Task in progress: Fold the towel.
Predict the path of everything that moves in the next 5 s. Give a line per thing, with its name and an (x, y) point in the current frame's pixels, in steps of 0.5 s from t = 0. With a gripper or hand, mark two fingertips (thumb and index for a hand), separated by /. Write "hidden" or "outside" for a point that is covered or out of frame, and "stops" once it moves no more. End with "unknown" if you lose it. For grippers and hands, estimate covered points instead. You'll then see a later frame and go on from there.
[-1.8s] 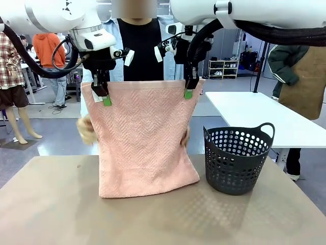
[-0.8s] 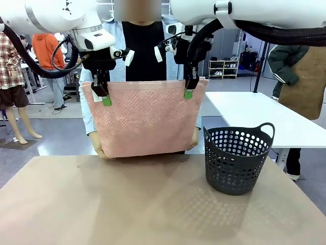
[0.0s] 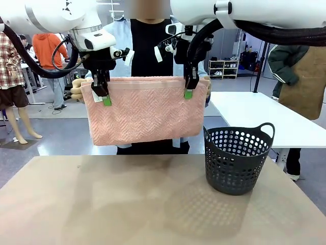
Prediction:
pink towel: (145, 110) (147, 111) (147, 114) (146, 113) (146, 112) (147, 111) (148, 111) (150, 111) (147, 113) (142, 119) (139, 169)
hand on the left: (86, 80)/(85, 85) (80, 82)/(67, 84) (81, 84)/(83, 90) (79, 84)/(81, 88) (80, 83)/(81, 88) (82, 82)/(83, 87) (84, 82)/(84, 87) (85, 83)/(85, 87) (83, 86)/(84, 89) (93, 99)/(81, 104) (93, 152)/(81, 159)
hand on the right: (204, 78)/(205, 83) (203, 78)/(209, 79) (207, 82)/(209, 86) (207, 80)/(208, 84) (207, 79)/(208, 83) (208, 79)/(209, 83) (209, 79)/(211, 84) (211, 80)/(213, 85) (207, 85)/(207, 88) (191, 95)/(195, 101) (185, 149)/(195, 157)
robot's left gripper: (109, 104)/(109, 104) (109, 104)/(109, 104) (109, 104)/(109, 104) (109, 104)/(109, 104) (109, 104)/(109, 104) (106, 106)/(110, 98) (106, 100)/(111, 90) (86, 73)/(91, 61) (34, 69)/(38, 61) outside outside
robot's right gripper: (187, 97)/(187, 98) (187, 97)/(187, 98) (187, 97)/(187, 98) (187, 97)/(187, 98) (187, 97)/(187, 98) (186, 92)/(189, 102) (186, 86)/(189, 96) (202, 59)/(203, 66) (258, 54)/(257, 57) (317, 60)/(312, 64) (319, 73)/(310, 80)

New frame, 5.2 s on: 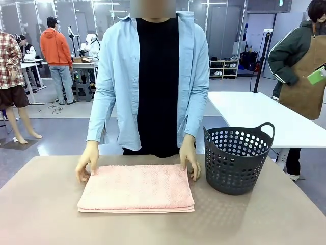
pink towel: (138, 188) (139, 186) (147, 185) (160, 186) (159, 193) (154, 198) stops
black perforated basket: (237, 160) (237, 160) (237, 160) (237, 160) (237, 160) (237, 160) (237, 160) (236, 154) (240, 125) (261, 92) (259, 95)
hand on the left: (93, 173)/(81, 182) (112, 160)/(100, 165) (132, 150)/(123, 154) (153, 148)/(148, 150) (113, 147)/(110, 150) (111, 157)/(106, 163) (112, 159)/(107, 165) outside (151, 151)/(148, 157) (198, 147)/(193, 150) (203, 147)/(198, 150)
hand on the right: (183, 170)/(195, 180) (179, 172)/(189, 176) (176, 171)/(188, 176) (171, 170)/(187, 178) (172, 177)/(186, 185) (175, 173)/(186, 185) (203, 136)/(211, 137) (219, 124)/(227, 125) (231, 106)/(238, 110) (239, 85)/(243, 89) (240, 86)/(242, 91)

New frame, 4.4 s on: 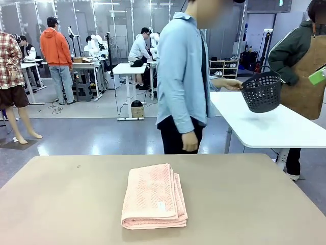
black perforated basket: (262, 92) (259, 94) (257, 97) stops
hand on the left: (197, 147)/(193, 151) (202, 147)/(197, 150) (207, 147)/(202, 149) (213, 147)/(208, 150) (219, 148)/(218, 153) (217, 141)/(214, 145) (213, 132)/(206, 134) (214, 133)/(207, 135) (215, 135)/(208, 137) (218, 137)/(210, 139) (219, 139)/(211, 141)
hand on the right: (239, 85)/(243, 88) (240, 86)/(242, 91) (240, 86)/(241, 93) (240, 87)/(240, 94) outside outside outside outside outside outside outside
robot's left gripper: outside outside outside (23, 115)/(11, 111) (65, 144)/(51, 147) (100, 162)/(86, 171) (114, 170)/(100, 181) (114, 170)/(99, 180) (114, 173)/(100, 184) (123, 179)/(110, 192) (131, 178)/(120, 192)

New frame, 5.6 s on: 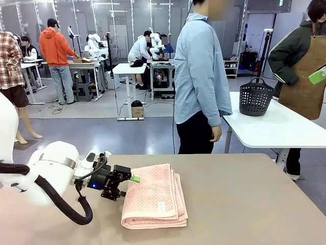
pink towel: (154, 198) (156, 197) (157, 196) (157, 196) (157, 196) (140, 196) (113, 195) (63, 193) (39, 193) (38, 195) (37, 197)
robot's left gripper: (139, 182)/(131, 195) (138, 187)/(136, 191) (138, 188)/(137, 190) (138, 188)/(137, 190) (138, 188)/(137, 190) (130, 186)/(129, 187) (96, 179)/(94, 181) (47, 178)/(46, 179) (25, 177)/(24, 178) (26, 175)/(18, 184) (24, 168)/(14, 179)

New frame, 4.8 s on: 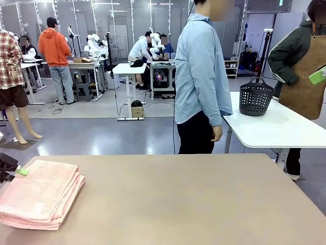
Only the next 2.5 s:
robot's left gripper: (26, 174)/(19, 181) (23, 166)/(13, 176) stops

